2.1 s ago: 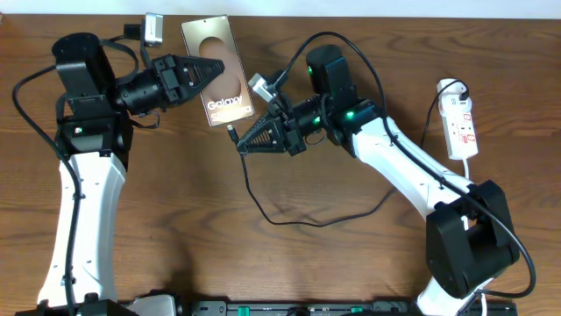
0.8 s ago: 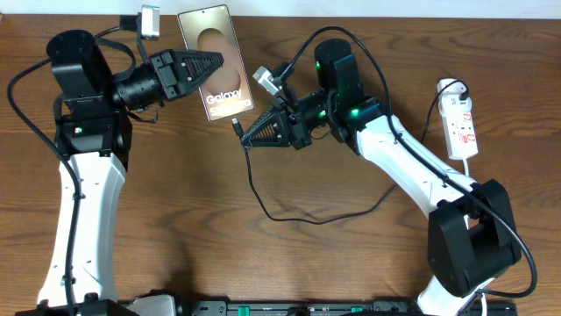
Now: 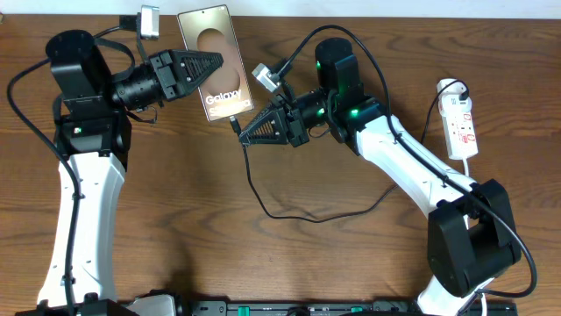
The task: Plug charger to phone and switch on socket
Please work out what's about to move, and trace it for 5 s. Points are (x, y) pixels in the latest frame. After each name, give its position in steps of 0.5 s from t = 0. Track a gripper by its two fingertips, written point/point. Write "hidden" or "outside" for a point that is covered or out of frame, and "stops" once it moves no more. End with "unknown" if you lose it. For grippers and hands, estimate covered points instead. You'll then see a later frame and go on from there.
Galaxy smartphone: (216, 63) (215, 63) (212, 61) (203, 63) (187, 74) (167, 90) (148, 110) (149, 123) stops
black charging cable: (358, 213) (358, 214) (358, 214) (356, 214) (357, 218) (359, 222) (359, 222) (361, 226) (389, 259) (398, 268) (400, 269)
robot's left gripper: (220, 59)/(220, 59) (220, 59)/(220, 59) (217, 58)/(218, 58) (208, 57)/(209, 57) (196, 62)/(197, 61) (169, 83)/(170, 82) (145, 107)/(146, 106) (149, 117)/(150, 116) stops
robot's right gripper: (242, 139)/(242, 139) (241, 136)/(241, 136) (240, 132)/(240, 132) (236, 123)/(236, 123) (241, 142)/(241, 142) (264, 172)/(287, 164) (239, 136)/(260, 126) (251, 152)/(254, 151) (303, 185)/(303, 185) (304, 203)/(322, 189) (313, 178)/(324, 172)

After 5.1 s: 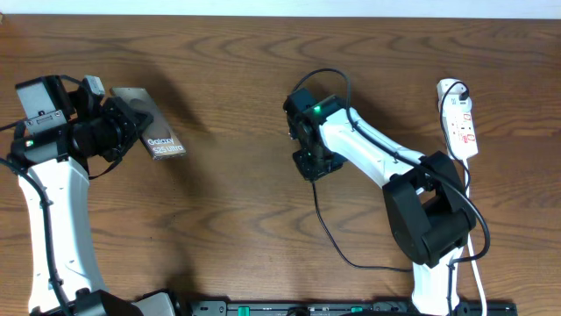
Galaxy smartphone: (149, 123) (149, 123) (170, 109) (191, 96) (212, 83) (216, 80) (219, 77) (223, 74) (224, 76) stops
black charging cable: (400, 269) (400, 269) (390, 258) (381, 246) (372, 234) (369, 231) (366, 227) (364, 224) stops
robot's left gripper: (149, 117)/(150, 116) (149, 117)/(150, 116) (150, 115)/(151, 113) (162, 71)/(163, 70) (217, 75)/(217, 75) (226, 61)/(226, 60) (223, 63)/(223, 63) (223, 66)/(222, 65) (224, 68)/(223, 67) stops
robot's right gripper: (310, 178)/(321, 173) (306, 176)/(312, 173) (304, 178)/(304, 178) (275, 159)/(275, 159) (263, 154)/(263, 154) (248, 149)/(248, 149) (255, 141)/(255, 141) (255, 139)/(255, 139) (254, 136)/(254, 136) (252, 135)/(252, 135) (247, 139)/(247, 139)

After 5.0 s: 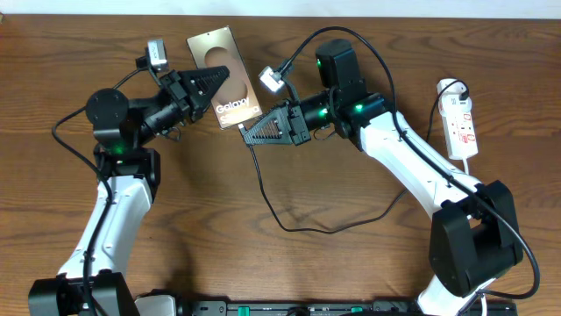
robot's right gripper: (247, 139)/(247, 139) (247, 139)/(247, 139) (246, 138)/(246, 138) (246, 136)/(246, 136) (246, 136)/(246, 136) (245, 136)/(245, 136) (245, 136)/(245, 136) (245, 136)/(245, 136) (245, 135)/(245, 135) (243, 129)/(243, 129) (242, 125)/(242, 125)

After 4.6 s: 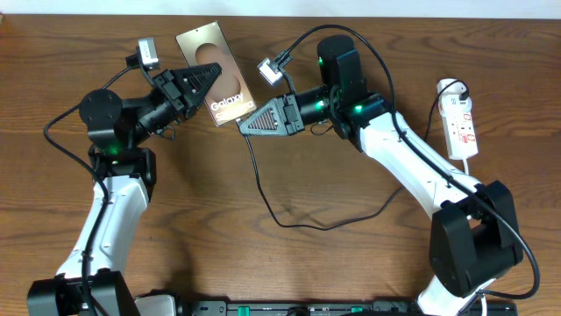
Galaxy smartphone: (216, 74) (216, 76) (218, 82) (220, 85) (220, 85) (218, 84) (215, 84) (215, 85) (215, 86) (231, 99) (231, 103)
robot's left gripper: (219, 69)/(219, 68) (218, 68)/(218, 68) (229, 81)/(229, 80) (222, 79)/(222, 79) (222, 79)/(222, 79) (222, 80)/(222, 80) (219, 81)/(219, 80) (220, 83)/(220, 83) (221, 85)/(221, 84) (238, 101)/(238, 100) (234, 102)/(234, 102)
robot's right gripper: (242, 128)/(242, 128) (242, 125)/(242, 125) (239, 119)/(242, 118) (248, 132)/(248, 131) (243, 142)/(243, 142) (242, 141)/(242, 141) (239, 139)/(239, 139) (240, 139)/(240, 139) (241, 138)/(241, 138) (239, 130)/(240, 130) (241, 127)/(243, 125)

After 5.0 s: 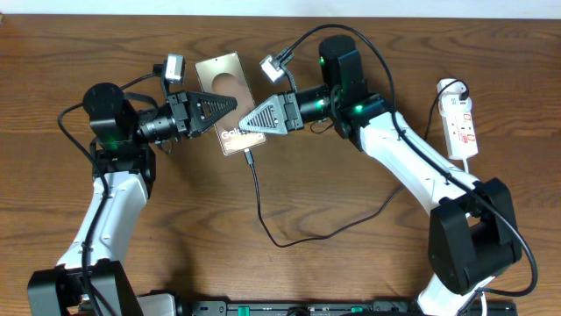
Galaxy smartphone: (231, 104) (231, 104) (230, 103) (229, 102) (226, 98) (224, 95) (228, 98) (234, 104) (239, 110) (257, 115) (280, 120)
black charging cable: (359, 221) (359, 221) (359, 221) (359, 221) (359, 221) (359, 221) (359, 221) (360, 222) (362, 222) (372, 234) (387, 253)
robot's left gripper: (234, 102)/(234, 102) (234, 103)/(234, 103) (233, 100)/(233, 100) (233, 100)/(233, 100) (230, 96)/(230, 95) (229, 95)/(229, 94) (228, 96)/(228, 95) (235, 106)/(235, 106) (239, 111)/(239, 111) (245, 115)/(245, 115) (218, 96)/(220, 94)
robot's right gripper: (242, 126)/(244, 125) (258, 131)/(259, 131) (264, 166)/(265, 159) (248, 165)/(248, 162) (244, 158)/(244, 158) (246, 154)/(246, 154) (245, 152)/(245, 152) (250, 146)/(257, 134) (252, 142)/(253, 133) (250, 136)/(250, 136) (273, 127)/(273, 127)

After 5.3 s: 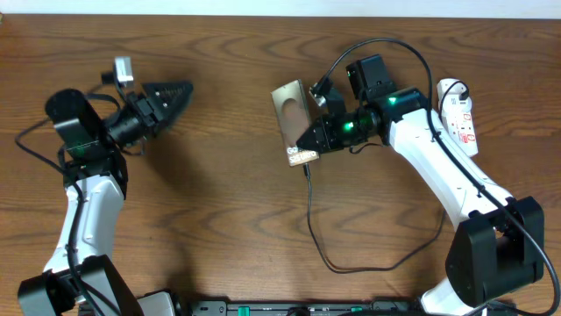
Galaxy smartphone: (295, 123) (300, 133) (299, 145) (297, 149) stops
black charging cable: (397, 265) (400, 272) (400, 277) stops
robot's left gripper: (189, 97)/(191, 87) (166, 149)/(179, 129) (157, 154)/(177, 126) stops
robot's right gripper: (300, 144)/(300, 144) (309, 156)/(309, 156) (300, 163)/(300, 163) (295, 166)/(300, 166) (300, 164)/(307, 165) (300, 163)/(310, 164) (301, 161)/(313, 162) (323, 142)/(323, 142) (406, 120)/(435, 128) (479, 122)/(518, 146) (499, 116)/(540, 141)

